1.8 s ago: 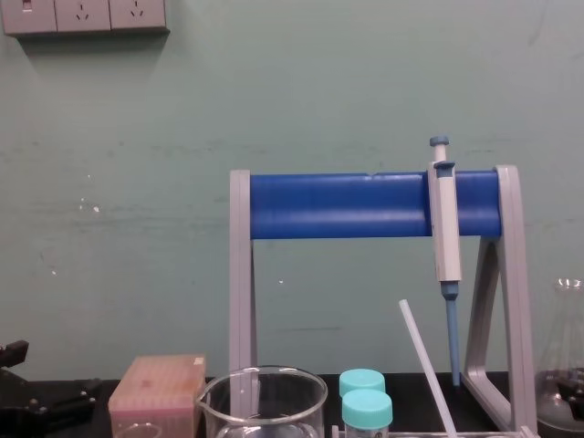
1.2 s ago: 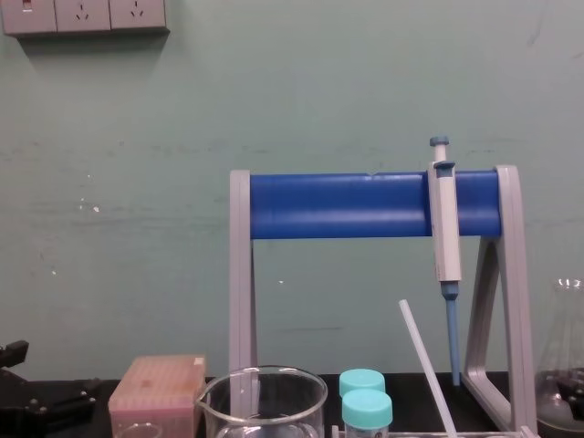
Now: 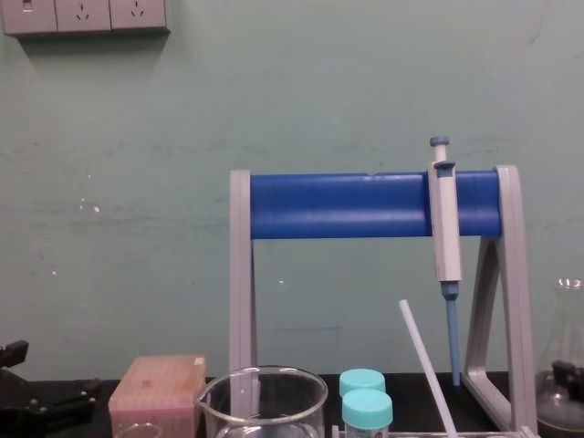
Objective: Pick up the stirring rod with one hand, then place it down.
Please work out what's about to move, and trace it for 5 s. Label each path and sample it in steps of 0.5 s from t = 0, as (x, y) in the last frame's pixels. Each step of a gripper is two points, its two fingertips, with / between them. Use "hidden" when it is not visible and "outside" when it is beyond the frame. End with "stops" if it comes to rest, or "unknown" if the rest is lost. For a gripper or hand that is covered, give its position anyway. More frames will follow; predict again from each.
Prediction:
white stirring rod: (451, 431) (451, 431) (451, 431) (451, 431) (450, 431) (449, 431) (449, 431) (435, 364) (464, 197) (477, 165) (483, 151)
right black gripper: (556, 372)/(579, 370) (474, 357)/(519, 347) (406, 351)/(463, 336) (380, 355)/(431, 342) (389, 354)/(425, 345) (398, 353)/(420, 347) (403, 352)/(416, 349) (401, 282)/(414, 279) (443, 117)/(455, 117) (458, 81)/(470, 81) (465, 65)/(477, 66)

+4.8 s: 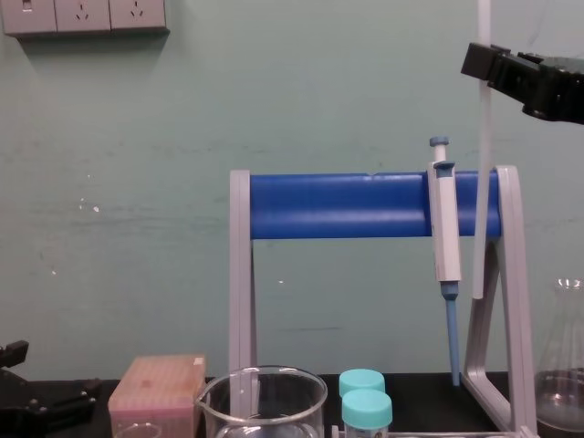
white stirring rod: (485, 146) (482, 157) (479, 169) (484, 173) (485, 193) (485, 218) (485, 243) (468, 299) (451, 355) (452, 381) (457, 400)
right black gripper: (467, 59)/(478, 60) (463, 73)/(474, 74) (458, 88)/(471, 88) (464, 92)/(476, 91) (465, 112)/(476, 112) (464, 136)/(475, 136) (463, 160)/(474, 161) (444, 216)/(456, 216) (424, 273)/(437, 271) (424, 300)/(436, 297) (427, 320)/(440, 317)

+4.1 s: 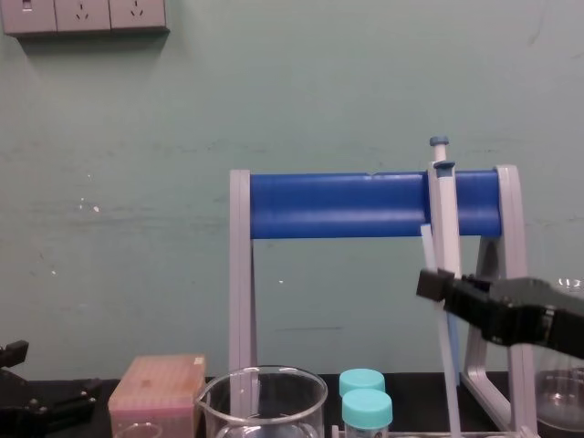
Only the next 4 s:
white stirring rod: (448, 366) (453, 385) (458, 404) (460, 419) (451, 421) (441, 431) stops
right black gripper: (421, 284)/(433, 282) (424, 304)/(437, 301) (428, 324)/(441, 320) (429, 339)/(443, 335) (421, 340)/(440, 332) (416, 335)/(454, 319) (450, 309)/(513, 290) (579, 400)/(582, 389) (568, 386)/(581, 375)

